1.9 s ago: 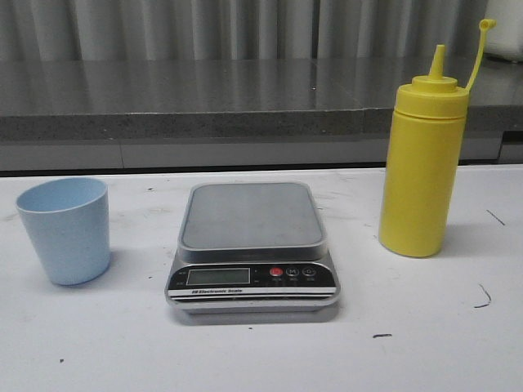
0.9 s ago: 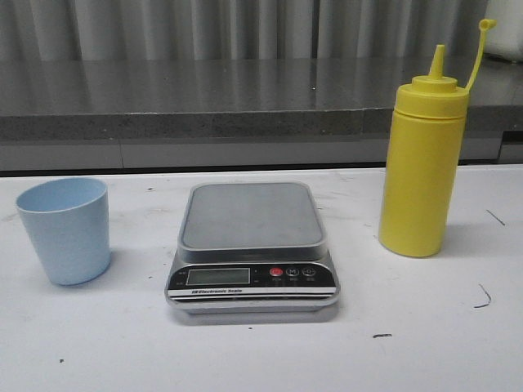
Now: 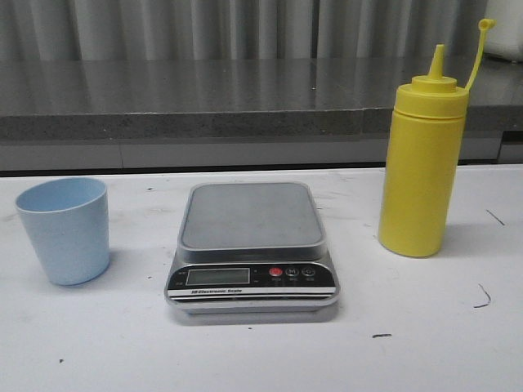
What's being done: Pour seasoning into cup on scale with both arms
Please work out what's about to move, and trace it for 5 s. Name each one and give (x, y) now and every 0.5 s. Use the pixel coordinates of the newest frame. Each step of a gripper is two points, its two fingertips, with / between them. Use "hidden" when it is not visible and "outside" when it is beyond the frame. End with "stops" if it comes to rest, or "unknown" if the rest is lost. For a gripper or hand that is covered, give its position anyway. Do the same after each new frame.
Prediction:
light blue plastic cup: (67, 230) (67, 230) (67, 230) (67, 230) (67, 230) (67, 230) (70, 230) (71, 229) (123, 132) (216, 144) (239, 171)
robot's left gripper: outside outside outside outside (1, 107)/(66, 116) (68, 201)/(121, 225) (92, 231)/(131, 252) (106, 231)/(108, 232) (154, 125)/(156, 125) (248, 139)/(250, 139) (271, 168)/(273, 168)

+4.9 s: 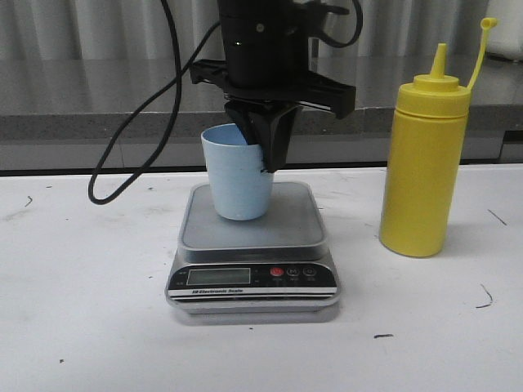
robot's left gripper: (271, 167)/(273, 168) (261, 166)/(283, 173) (251, 161)/(294, 175) (216, 109)/(261, 120) (101, 72)/(114, 74) outside outside outside stops
robot's right gripper: outside outside outside outside outside outside outside outside outside (451, 125)/(519, 119) (410, 204)/(470, 198)

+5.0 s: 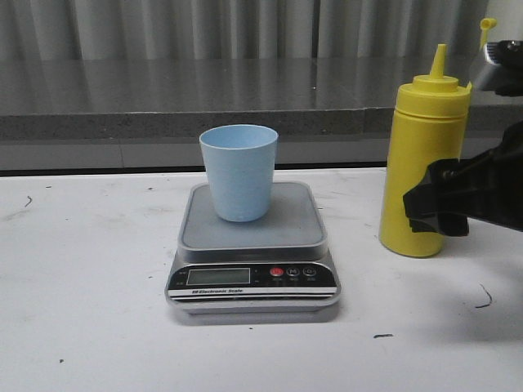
yellow squeeze bottle: (423, 162) (423, 162) (423, 162) (423, 162) (425, 161) (422, 159) (417, 158) (390, 92) (366, 44) (362, 46) (382, 41)
robot's right gripper: (410, 204)/(470, 198) (381, 196)/(435, 192) (370, 186)/(422, 182) (368, 189)/(420, 185) (368, 192)/(420, 188) (369, 194)/(418, 190) (372, 195)/(416, 188) (368, 120)/(399, 84) (363, 90)/(377, 47) (358, 77)/(363, 31) (337, 75)/(335, 29)

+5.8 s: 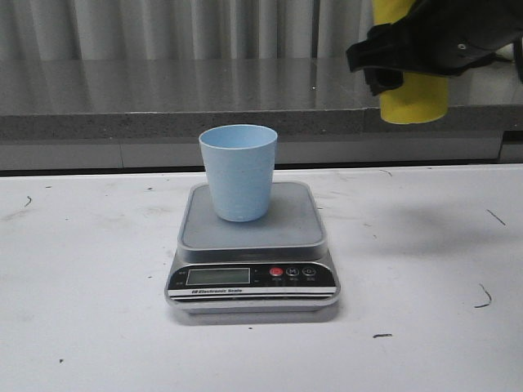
yellow squeeze bottle: (411, 34) (432, 78) (427, 147) (426, 164) stops
robot's right gripper: (371, 76)/(417, 64) (382, 122)/(430, 115) (374, 192)/(419, 185) (374, 199)/(419, 191) (369, 192)/(422, 183) (405, 202)/(465, 191) (500, 93)/outside outside outside stops

